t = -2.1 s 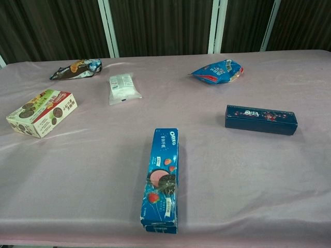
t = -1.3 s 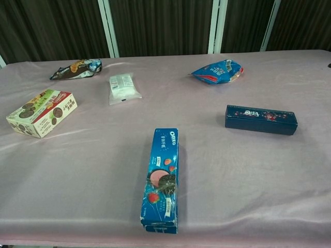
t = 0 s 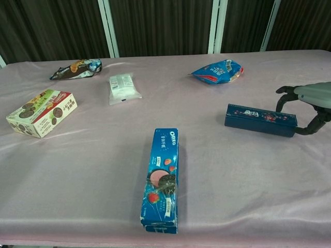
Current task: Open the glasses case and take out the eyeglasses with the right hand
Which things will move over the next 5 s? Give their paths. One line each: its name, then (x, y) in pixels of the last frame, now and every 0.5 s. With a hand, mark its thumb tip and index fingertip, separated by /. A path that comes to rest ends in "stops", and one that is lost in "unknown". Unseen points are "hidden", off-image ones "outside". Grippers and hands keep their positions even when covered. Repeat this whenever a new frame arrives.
dark blue glasses case: (261, 120) (262, 120) (265, 119) (270, 121) (270, 124) (270, 125) (270, 126) (270, 127) (252, 138) (265, 159) (294, 166)
wire-rimmed eyeglasses: hidden hidden hidden hidden hidden hidden hidden hidden (260, 145) (280, 154) (297, 152)
right robot hand: (294, 130)/(277, 113) (296, 128)/(279, 112) (299, 125)/(283, 110) (299, 109)/(288, 102) (301, 102)/(289, 90) (293, 108)/(274, 74) (276, 133)/(253, 105) (258, 148)/(239, 123) (273, 174)/(249, 151) outside (330, 165)/(329, 143)

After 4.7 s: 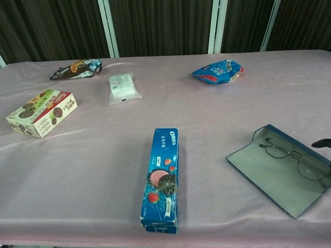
dark blue glasses case: (283, 169) (304, 163) (304, 161) (305, 159) (305, 159) (305, 160) (303, 159) (296, 146) (289, 135) (299, 122) (309, 115)
wire-rimmed eyeglasses: (296, 158) (298, 147) (297, 146) (296, 144) (296, 144) (297, 145) (296, 143) (290, 129) (290, 136) (296, 154) (298, 159)
right robot hand: outside (330, 165)/(329, 143) (318, 145)/(308, 129) (306, 130)/(291, 120) (298, 134)/(290, 129) (297, 135)/(289, 131) (295, 133)/(287, 129) (290, 120)/(283, 114) (285, 110)/(279, 103) (295, 98)/(291, 91) (306, 99)/(305, 89)

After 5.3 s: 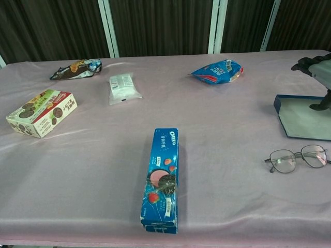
wire-rimmed eyeglasses: (298, 159) (298, 159) (298, 159) (299, 159) (300, 161) (305, 164) (302, 164) (291, 155) (252, 131) (210, 126) (197, 126)
right robot hand: (310, 106)/(309, 94) (297, 120)/(276, 95) (313, 166)/(291, 145) (309, 165)/(295, 150) (305, 163)/(300, 158) (304, 163)/(303, 160) (301, 162)/(301, 159) (289, 151)/(291, 150) (250, 129)/(253, 128) (207, 125)/(205, 118) (203, 119)/(195, 100)

